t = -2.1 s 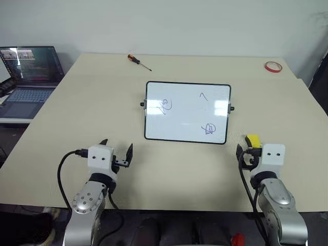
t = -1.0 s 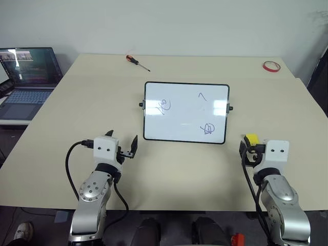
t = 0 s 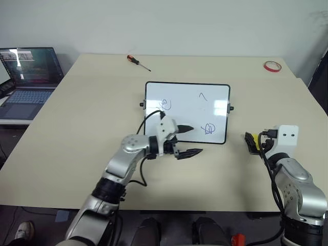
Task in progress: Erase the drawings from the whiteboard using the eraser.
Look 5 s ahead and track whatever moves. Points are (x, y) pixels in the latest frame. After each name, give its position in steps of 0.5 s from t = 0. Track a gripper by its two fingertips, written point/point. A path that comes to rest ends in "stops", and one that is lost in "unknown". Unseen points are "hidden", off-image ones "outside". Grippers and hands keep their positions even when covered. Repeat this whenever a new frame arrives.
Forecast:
yellow and black eraser: (254, 143) (254, 143) (254, 143) (254, 143) (254, 143) (254, 143) (255, 142) (254, 133) (247, 121) (225, 98) (212, 92)
left gripper: (194, 128)/(203, 150) (206, 131)/(214, 154) (208, 132)/(215, 155) (208, 133)/(215, 156) (208, 132)/(215, 156) (207, 133)/(214, 156) (206, 134)/(213, 156) (187, 123)/(199, 141) (172, 114)/(188, 128) (173, 110)/(190, 125) (174, 108)/(191, 123)
right gripper: (245, 132)/(273, 133) (241, 136)/(269, 136) (239, 139)/(266, 138) (239, 140)/(265, 138) (240, 137)/(265, 136) (245, 136)/(264, 136) (247, 136)/(261, 136) (245, 127)/(259, 127) (238, 115)/(253, 116) (216, 95)/(231, 94) (203, 89)/(217, 88)

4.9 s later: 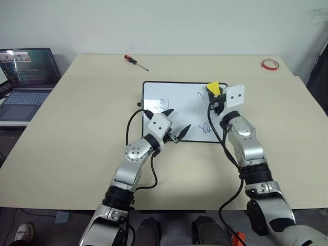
yellow and black eraser: (215, 91) (199, 99) (208, 91) (196, 99) (209, 93) (207, 95) (206, 97) (205, 103) (214, 110) (221, 122) (230, 134)
left gripper: (174, 109)/(191, 124) (174, 106)/(192, 121) (174, 106)/(192, 121) (174, 106)/(192, 121) (175, 107)/(192, 122) (177, 108)/(193, 123) (178, 108)/(195, 125) (179, 108)/(195, 125) (176, 110)/(193, 127) (171, 134)/(184, 152) (164, 136)/(179, 154)
right gripper: (207, 88)/(220, 87) (191, 96)/(204, 94) (199, 89)/(213, 87) (188, 97)/(201, 94) (201, 92)/(215, 89) (200, 94)/(213, 91) (198, 96)/(211, 93) (197, 101)/(211, 99) (205, 107)/(219, 105) (210, 118)/(225, 117) (218, 130)/(233, 128)

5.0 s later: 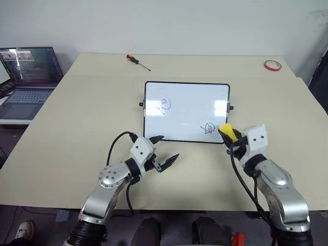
yellow and black eraser: (230, 134) (236, 147) (227, 126) (211, 118) (203, 137) (211, 132) (216, 129) (216, 132) (217, 134) (209, 140) (209, 136)
left gripper: (164, 136)/(179, 154) (161, 132)/(176, 149) (164, 126)/(179, 143) (167, 125)/(182, 142) (166, 125)/(181, 141) (167, 122)/(182, 140) stops
right gripper: (218, 130)/(233, 128) (225, 143)/(240, 142) (216, 122)/(231, 121) (202, 115)/(216, 114) (194, 137)/(207, 132) (203, 132)/(216, 127) (208, 129)/(221, 125) (209, 133)/(221, 128) (211, 135)/(222, 130) (202, 141)/(213, 134) (201, 137)/(212, 130)

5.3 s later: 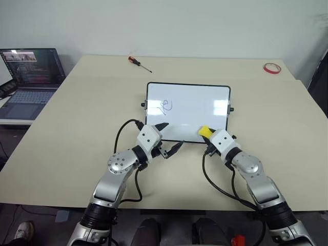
yellow and black eraser: (208, 134) (218, 134) (223, 145) (223, 147) (197, 110) (169, 96) (168, 98) (167, 98) (157, 107) (158, 103) (166, 94)
left gripper: (169, 123)/(184, 141) (169, 124)/(184, 141) (137, 124)/(157, 136) (133, 125)/(154, 134) (136, 121)/(157, 131) (135, 119)/(156, 129) (136, 117)/(157, 127) (137, 116)/(159, 126) (137, 119)/(158, 129) (135, 125)/(156, 134) (130, 126)/(153, 135)
right gripper: (200, 135)/(211, 128) (209, 133)/(221, 128) (212, 142)/(226, 138) (212, 143)/(226, 140) (187, 108)/(200, 104) (160, 97)/(172, 92) (160, 99)/(172, 94) (160, 100)/(171, 94) (150, 109)/(161, 102) (152, 105)/(162, 98) (160, 96)/(171, 90)

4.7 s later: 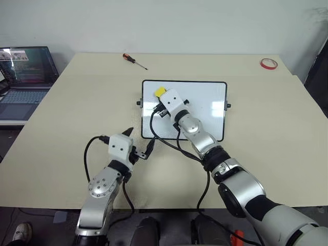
yellow and black eraser: (163, 95) (169, 93) (176, 90) (179, 94) (182, 102) (189, 110) (247, 123) (259, 145) (258, 145) (258, 145) hidden
left gripper: (134, 127)/(155, 136) (131, 125)/(153, 134) (133, 123)/(155, 131) (134, 121)/(156, 130) (135, 121)/(156, 131) (137, 121)/(158, 131) (176, 118)/(190, 138) (212, 137)/(216, 162) (211, 140)/(214, 165) (211, 140)/(215, 166) (176, 115)/(188, 136)
right gripper: (157, 97)/(168, 91) (163, 95)/(174, 89) (171, 93)/(181, 87) (173, 96)/(184, 90) (175, 103)/(186, 98) (180, 110)/(193, 106) (236, 120)/(253, 118) (249, 140)/(264, 138) (248, 139)/(263, 138) (246, 142)/(272, 140) (251, 132)/(279, 132)

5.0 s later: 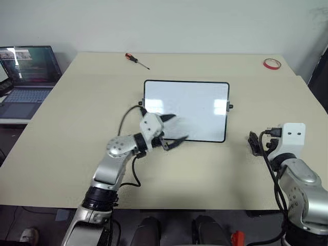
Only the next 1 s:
left gripper: (176, 115)/(188, 136) (116, 142)/(138, 146) (127, 134)/(150, 140)
right gripper: (251, 132)/(279, 132) (254, 154)/(283, 155) (262, 161)/(293, 163)

